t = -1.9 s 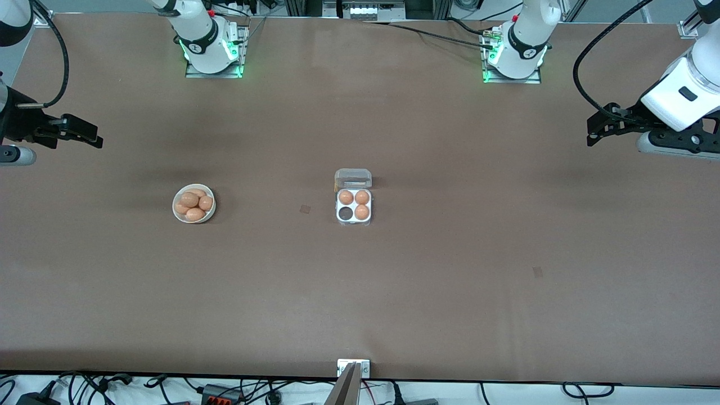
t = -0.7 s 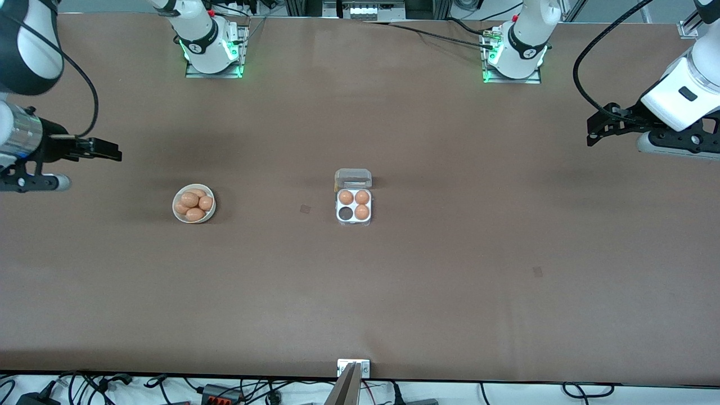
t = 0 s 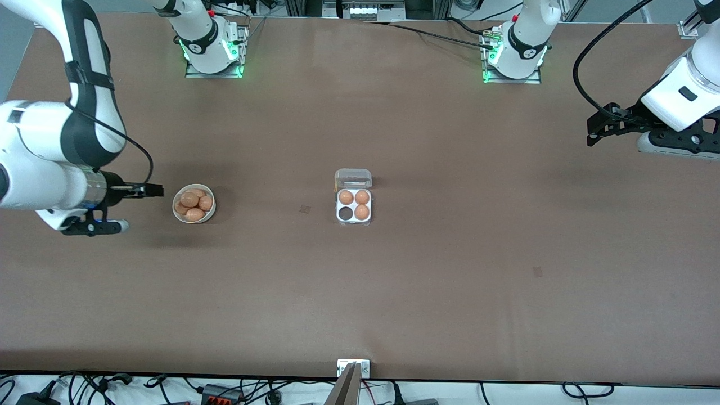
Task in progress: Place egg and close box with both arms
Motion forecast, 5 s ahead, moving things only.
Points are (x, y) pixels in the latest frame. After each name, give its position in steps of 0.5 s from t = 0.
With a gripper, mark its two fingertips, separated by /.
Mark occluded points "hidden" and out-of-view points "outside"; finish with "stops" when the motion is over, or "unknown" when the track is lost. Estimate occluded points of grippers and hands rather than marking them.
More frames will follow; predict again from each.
robot's right gripper: (126, 193)/(160, 192) (156, 209)/(185, 210) (168, 204)/(197, 204) (166, 197)/(195, 197) (167, 198)/(194, 198) (169, 199)/(193, 199) (172, 199)/(193, 199) (176, 199)/(192, 200) (177, 200)/(190, 201) (177, 206)/(191, 206) (204, 204)/(220, 203)

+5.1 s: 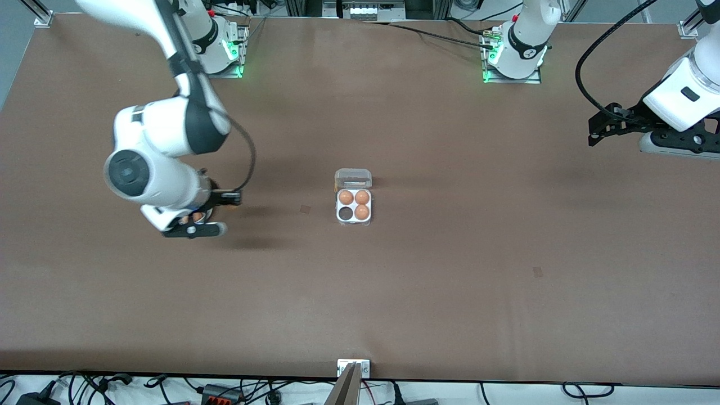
brown egg: hidden hidden (317, 217) (337, 221) (344, 217) stops
robot's right gripper: (219, 202)/(235, 202) (261, 206)/(277, 205) (306, 214)/(321, 213) (326, 222)/(341, 221) (337, 215)/(352, 214) (335, 215)/(349, 213) (334, 214)/(349, 212) (335, 213)/(349, 211) (334, 213)/(349, 211) (324, 212)/(350, 209) (299, 206)/(327, 205)

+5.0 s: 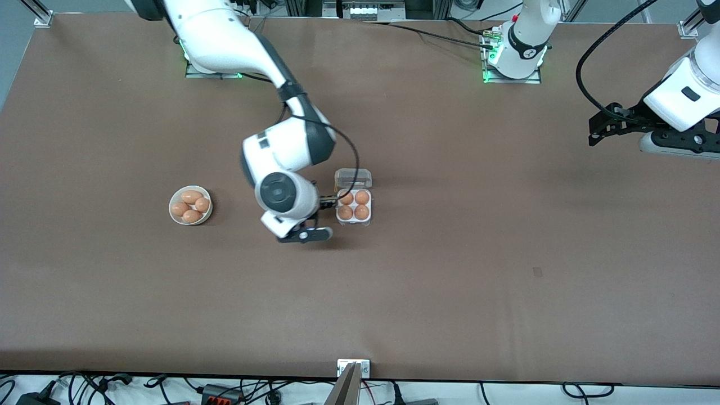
robot's left gripper: (592, 142)/(639, 148) (591, 142)/(638, 148) (578, 128)/(623, 134) (579, 127)/(625, 134) (576, 137)/(621, 143) (576, 140)/(606, 145) (559, 131)/(560, 132) (465, 140)/(465, 140) (396, 148)/(396, 148) (365, 158)/(365, 158) (361, 187)/(362, 187)
robot's right gripper: (301, 206)/(328, 204) (247, 217)/(281, 218) (177, 217)/(213, 222) (109, 199)/(148, 200) (60, 188)/(105, 190) (50, 169)/(91, 169) (51, 168)/(93, 165) (56, 168)/(97, 165) (65, 164)/(105, 165) stops

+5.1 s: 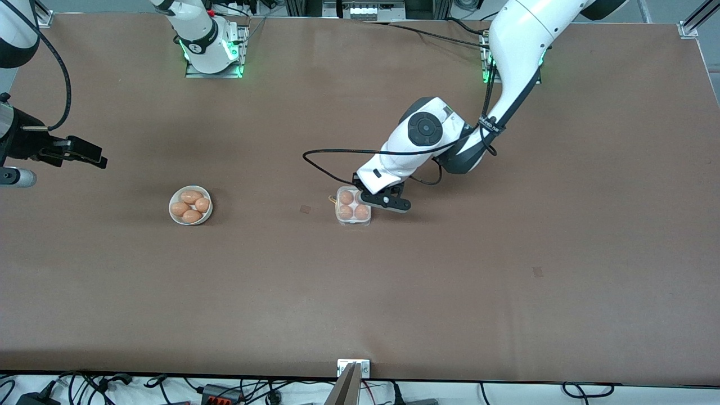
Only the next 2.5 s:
robot's left gripper: (365, 193)/(365, 193) (389, 179)/(389, 179) (456, 172)/(464, 175) (515, 160)/(554, 170) (572, 149)/(620, 155) (591, 150)/(636, 152)

